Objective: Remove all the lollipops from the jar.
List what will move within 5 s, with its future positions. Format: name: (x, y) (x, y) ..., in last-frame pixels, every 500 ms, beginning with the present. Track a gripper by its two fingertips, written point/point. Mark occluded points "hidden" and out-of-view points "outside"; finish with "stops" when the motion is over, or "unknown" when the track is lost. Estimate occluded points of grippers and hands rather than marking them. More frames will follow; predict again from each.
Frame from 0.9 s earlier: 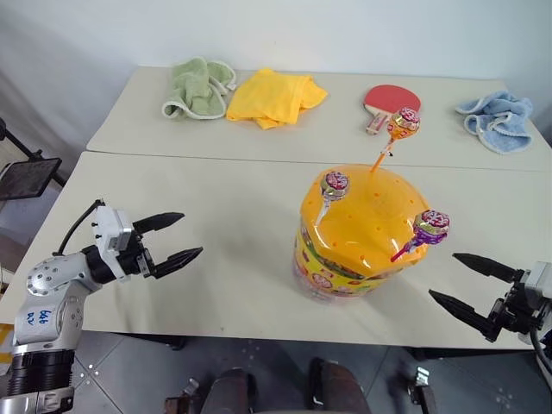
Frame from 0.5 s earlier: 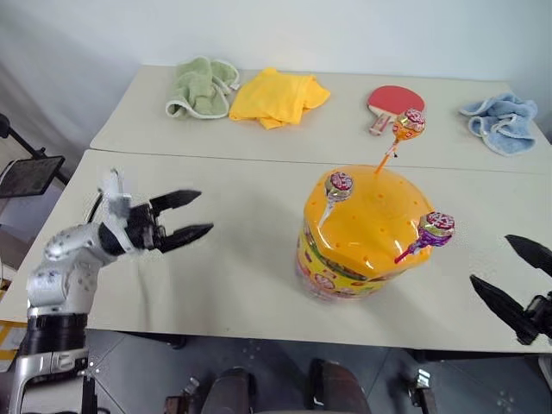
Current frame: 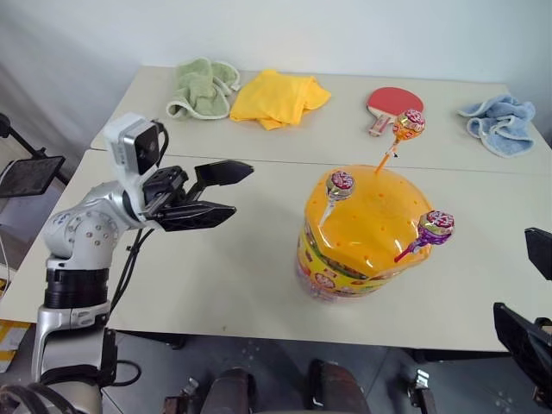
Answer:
lollipop with white stick: (335, 193) (335, 193) (329, 177) (278, 96) (191, 189) (167, 234) hidden hidden (162, 243) stops
purple lollipop: (427, 233) (427, 233) (427, 233) (427, 233) (433, 234) (435, 234) (435, 234) (435, 234) (435, 232) (533, 157) (524, 274)
left gripper: (254, 170)/(236, 210) (337, 168)/(313, 222) (333, 176)/(321, 209) (288, 110)/(285, 119) (195, 196)/(195, 199) (145, 233)/(158, 239) (186, 205)/(190, 233) (238, 178)/(229, 225) (252, 177)/(236, 229) (262, 177)/(243, 229) (263, 207)/(250, 260)
right gripper: (525, 230)/(494, 304) (543, 254)/(504, 316) (543, 249)/(502, 309) (539, 229)/(496, 299) (505, 226)/(477, 304) (480, 234)/(464, 302) (444, 227)/(436, 293) (406, 217)/(405, 284) (402, 240)/(400, 250) (523, 148)/(524, 156) (517, 282)/(515, 284)

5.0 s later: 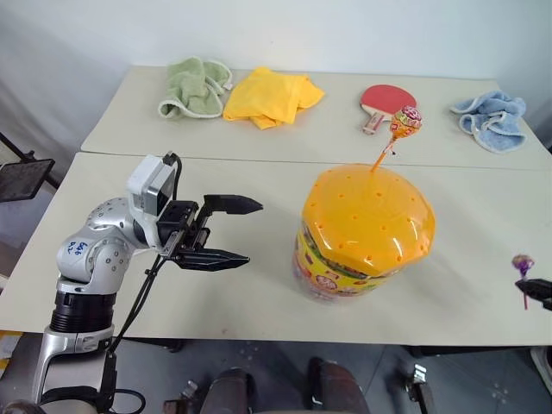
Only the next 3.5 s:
purple lollipop: (524, 274) (500, 298) (495, 303) stops
orange lollipop: (402, 133) (402, 133) (402, 133) (401, 131) (476, 77) (541, 127) (501, 213) (469, 281)
left gripper: (263, 207)/(250, 260) (257, 187)/(249, 237) (242, 150)/(241, 189) (240, 149)/(242, 183) (249, 154)/(248, 199) (260, 180)/(253, 232) (245, 189)/(246, 235) (221, 191)/(235, 229)
right gripper: (517, 282)/(515, 284) (517, 244)/(493, 259) (443, 170)/(427, 200) (384, 142)/(373, 165) (443, 90)/(437, 102) (520, 131)/(517, 136) (522, 178)/(499, 193) (508, 203)/(471, 233)

